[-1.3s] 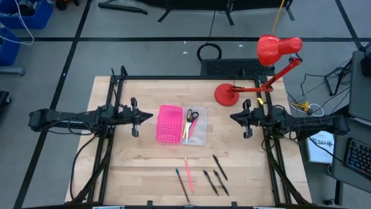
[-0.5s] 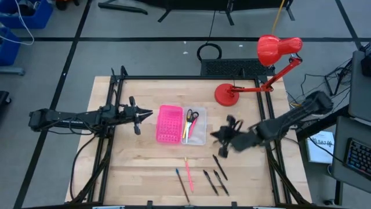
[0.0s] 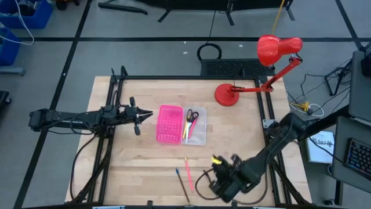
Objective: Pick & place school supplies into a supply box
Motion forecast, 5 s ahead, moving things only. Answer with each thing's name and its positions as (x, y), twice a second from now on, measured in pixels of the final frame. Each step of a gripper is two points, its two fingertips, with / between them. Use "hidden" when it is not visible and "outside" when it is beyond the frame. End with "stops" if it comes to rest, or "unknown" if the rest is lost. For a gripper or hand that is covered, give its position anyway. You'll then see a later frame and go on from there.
dark green pen: hidden hidden hidden hidden hidden hidden hidden (202, 140) hidden (193, 131) (193, 131)
robot's right gripper: (217, 171)/(217, 171) (224, 183)/(224, 183) (220, 190)/(220, 189) (222, 193)/(227, 189) (222, 192)/(227, 188) (228, 187)/(228, 186) (221, 185)/(221, 184) (200, 135)/(201, 134) (196, 128)/(196, 128) stops

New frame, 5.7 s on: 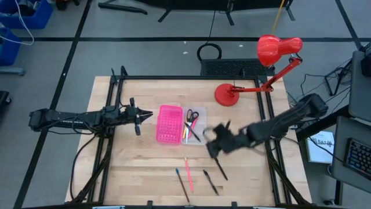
dark gray pen: (210, 182) hidden hidden hidden hidden (209, 178) (207, 166) (204, 155) hidden hidden hidden
robot's right gripper: (205, 144)/(206, 142) (198, 170)/(198, 170) (198, 176)/(198, 176) (211, 195)/(211, 195) (212, 193)/(212, 192) (213, 191)/(218, 188) (219, 189)/(219, 188) (204, 171)/(205, 171) (193, 129)/(193, 129) (193, 127)/(193, 127) (196, 130)/(196, 130)

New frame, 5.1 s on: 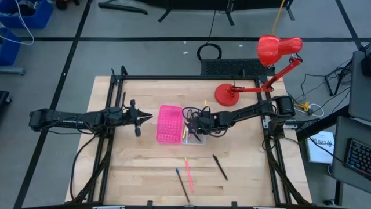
robot's left gripper: (152, 114)/(153, 116) (152, 115)/(153, 117) (152, 116)/(153, 118) (153, 114)/(153, 116) (153, 115)/(153, 117) (153, 115)/(153, 116) (154, 113)/(155, 115) (193, 141)/(192, 144) (217, 166)/(214, 170) (222, 167)/(215, 173) (198, 161)/(194, 165)
robot's right gripper: (196, 130)/(197, 130) (192, 130)/(194, 130) (194, 125)/(195, 123) (195, 127)/(195, 127) (205, 125)/(205, 125) (220, 120)/(220, 120) (224, 121)/(224, 121) (227, 117)/(227, 117) (229, 119)/(229, 119) stops

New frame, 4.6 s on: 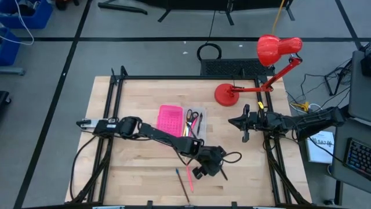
brown pencil with blue eraser: (183, 186) (183, 186) (183, 186) (183, 186) (182, 186) (182, 184) (183, 173) (188, 156) (194, 139) (198, 128) (199, 126)
robot's left gripper: (222, 167)/(215, 173) (192, 161)/(188, 165) (180, 169)/(174, 171) (178, 172)/(172, 174) (178, 172)/(174, 173) (177, 168)/(177, 168) (179, 161)/(179, 161) (192, 137)/(192, 137) (196, 116)/(196, 116) (195, 117)/(195, 117) (195, 112)/(195, 112)

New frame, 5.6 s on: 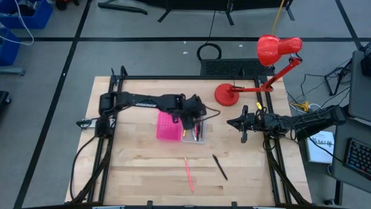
pink pencil: (189, 175) (189, 175) (189, 175) (189, 175) (187, 175) (189, 169) (195, 150) (196, 123) (191, 121) (189, 121) (187, 122)
robot's left gripper: (199, 116)/(193, 118) (192, 156)/(185, 157) (189, 159)/(182, 160) (187, 162)/(182, 162) (185, 163)/(184, 164) (186, 161)/(185, 161) (198, 132)/(198, 132) (194, 112)/(194, 112) (192, 111)/(191, 111) (192, 109)/(189, 110) (193, 107)/(188, 109)

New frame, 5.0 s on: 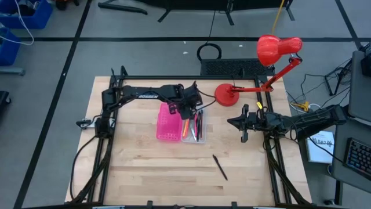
robot's left gripper: (193, 107)/(188, 109) (171, 108)/(171, 109) (151, 115)/(151, 115) (149, 110)/(149, 111) (147, 114)/(147, 114) (148, 120)/(148, 120) (148, 116)/(149, 117) (148, 111)/(148, 112) stops
robot's right gripper: (227, 119)/(227, 119) (227, 119)/(227, 119) (226, 122)/(226, 122) (227, 116)/(227, 116) (228, 115)/(228, 115) (228, 115)/(228, 115) (225, 118)/(225, 118) (211, 147)/(211, 147) (216, 172)/(216, 172) (219, 175)/(226, 171) (223, 174)/(227, 172)

